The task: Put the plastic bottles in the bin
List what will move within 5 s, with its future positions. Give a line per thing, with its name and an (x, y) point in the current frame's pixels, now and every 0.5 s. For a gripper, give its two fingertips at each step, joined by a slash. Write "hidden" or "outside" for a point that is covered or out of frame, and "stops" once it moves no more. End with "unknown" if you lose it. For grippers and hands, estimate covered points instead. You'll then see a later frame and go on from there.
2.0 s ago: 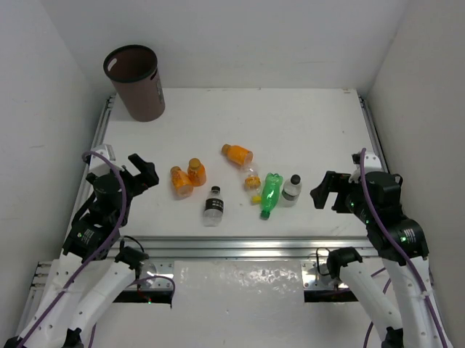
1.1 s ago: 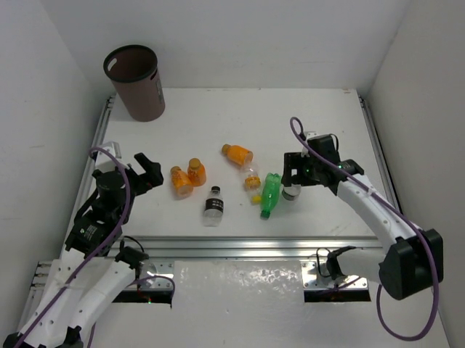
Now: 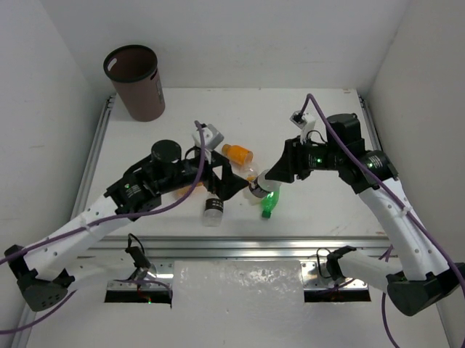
clear bottle with black cap and dark label: (266, 182) (255, 184) hidden hidden hidden hidden hidden hidden hidden hidden hidden
green bottle: (270, 195) (270, 195) (270, 195) (270, 195) (270, 195) (270, 195) (274, 197) (279, 199) (277, 194) (267, 200) (266, 190)
robot's left gripper: (230, 161)/(248, 180) (257, 188)/(264, 207) (186, 102)/(199, 100) (115, 46)/(125, 38) (116, 45)/(125, 40) (107, 39)/(127, 24) (128, 77)/(150, 61) (145, 145)/(168, 136) (226, 165)/(243, 168) (262, 174)/(274, 182) (268, 176)/(275, 181)
robot's right gripper: (268, 175)/(275, 171) (261, 179)/(262, 175) (275, 164)/(295, 162) (275, 189)/(295, 188) (269, 201)/(287, 200) (270, 196)/(291, 197) (263, 186)/(283, 187) (273, 195)/(286, 196) (261, 189)/(269, 181) (257, 204)/(259, 191) (256, 195)/(260, 183)

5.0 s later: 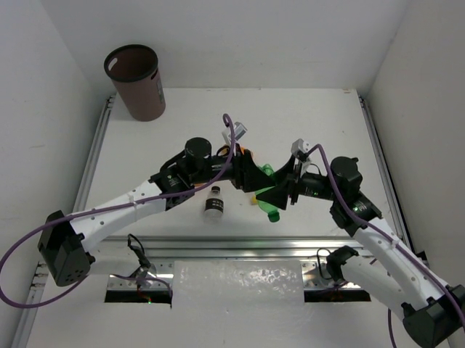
green bottle: (267, 192) (202, 109) (129, 47) hidden hidden hidden hidden hidden hidden hidden hidden
clear bottle with yellow cap: (251, 183) (251, 183) (251, 183) (251, 183) (251, 183) (252, 184) (255, 175) (251, 166) (162, 65) (135, 62) (137, 74)
robot's left gripper: (268, 176)/(275, 182) (190, 98)/(203, 91) (110, 38)/(120, 25) (108, 43)/(127, 25) (114, 102)/(133, 90) (147, 153)/(167, 144) (227, 169)/(243, 174) (259, 165)/(268, 168) (155, 61)/(168, 50) (112, 56)/(123, 44) (106, 46)/(124, 27)
robot's right gripper: (256, 195)/(260, 183) (266, 190)/(283, 178) (270, 199)/(289, 191) (265, 199)/(285, 194) (247, 177)/(266, 174) (252, 192)/(261, 189) (254, 188)/(260, 182) (254, 195)/(264, 180) (276, 180)/(301, 174) (282, 187)/(307, 180) (257, 186)/(280, 178)

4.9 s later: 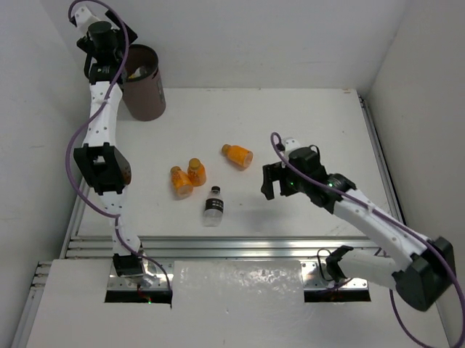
orange juice bottle: (238, 154) (238, 154) (245, 160) (250, 152) (251, 152) (164, 65) (125, 56) (124, 69) (124, 77) stops
clear bottle with black cap and black label: (214, 207) (214, 207) (214, 207) (214, 207) (214, 207) (214, 207) (214, 207) (214, 207) (214, 207) (233, 197) (248, 180)
robot's left gripper: (105, 45)/(123, 26) (132, 109)/(153, 92) (154, 134)/(175, 123) (231, 146)/(248, 149) (258, 145)/(264, 147) (138, 48)/(147, 39) (107, 51)/(120, 35) (95, 46)/(113, 23) (110, 138)/(131, 121) (146, 162)/(165, 151) (231, 170)/(246, 174)
robot's right gripper: (262, 188)/(285, 181) (230, 151)/(248, 138) (242, 169)/(251, 162) (247, 163)/(255, 154) (248, 176)/(253, 163) (269, 167)/(291, 164) (273, 182)/(295, 180) (240, 193)/(261, 191) (199, 200)/(223, 197) (230, 213)/(242, 210) (246, 190)/(254, 182)

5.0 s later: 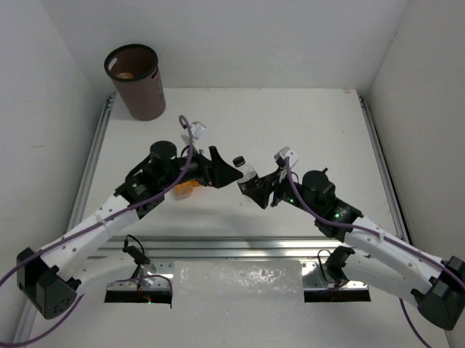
clear bottle with black cap and black label: (248, 180) (246, 173) (177, 94) (128, 56) (136, 70) (139, 75) stops
orange juice bottle: (196, 173) (196, 173) (196, 173) (196, 173) (196, 173) (196, 173) (196, 170) (218, 158) (236, 161) (236, 172) (246, 162)
orange juice bottle: (181, 182) (181, 182) (181, 182) (181, 182) (181, 182) (181, 182) (178, 182) (166, 184) (152, 184) hidden hidden
robot's left gripper: (227, 170)/(242, 173) (254, 174)/(257, 175) (151, 59)/(157, 54) (117, 48)/(122, 42) (97, 41)/(113, 20) (123, 144)/(142, 129) (119, 160)/(139, 145) (147, 157)/(167, 148) (193, 156)/(211, 160) (222, 164)/(235, 177) (241, 166)/(246, 171)
robot's right gripper: (246, 189)/(255, 181) (248, 197)/(256, 184) (277, 177)/(302, 171) (280, 189)/(302, 186) (252, 200)/(273, 193) (195, 172)/(214, 160) (191, 168)/(200, 161) (208, 162)/(216, 155) (242, 148)/(248, 145) (241, 163)/(244, 160) (246, 154)/(248, 150)

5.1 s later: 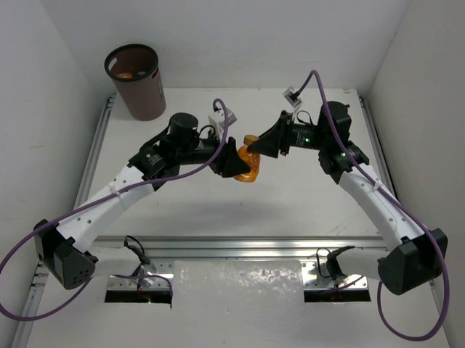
orange juice bottle: (248, 159) (162, 62) (131, 60) (134, 63) stops
orange juice bottle: hidden (138, 175) (144, 181) (154, 185) (163, 185) (170, 184) (171, 163) (134, 16) hidden hidden (126, 66)
robot's left gripper: (242, 160)/(248, 165) (152, 62)/(163, 57) (112, 54)/(126, 44) (101, 57)/(124, 41) (157, 169)/(183, 165) (160, 183)/(184, 178) (172, 183)/(184, 180) (133, 35)/(146, 27) (115, 47)/(126, 40) (115, 47)/(136, 35) (109, 85)/(132, 68)
robot's right gripper: (249, 148)/(251, 144) (279, 152)/(291, 155) (282, 170)/(296, 170) (283, 172)/(299, 171) (281, 179)/(296, 176) (281, 180)/(295, 177) (282, 179)/(297, 174) (281, 178)/(296, 175) (280, 180)/(294, 177) (278, 180)/(292, 179) (291, 172)/(311, 173)

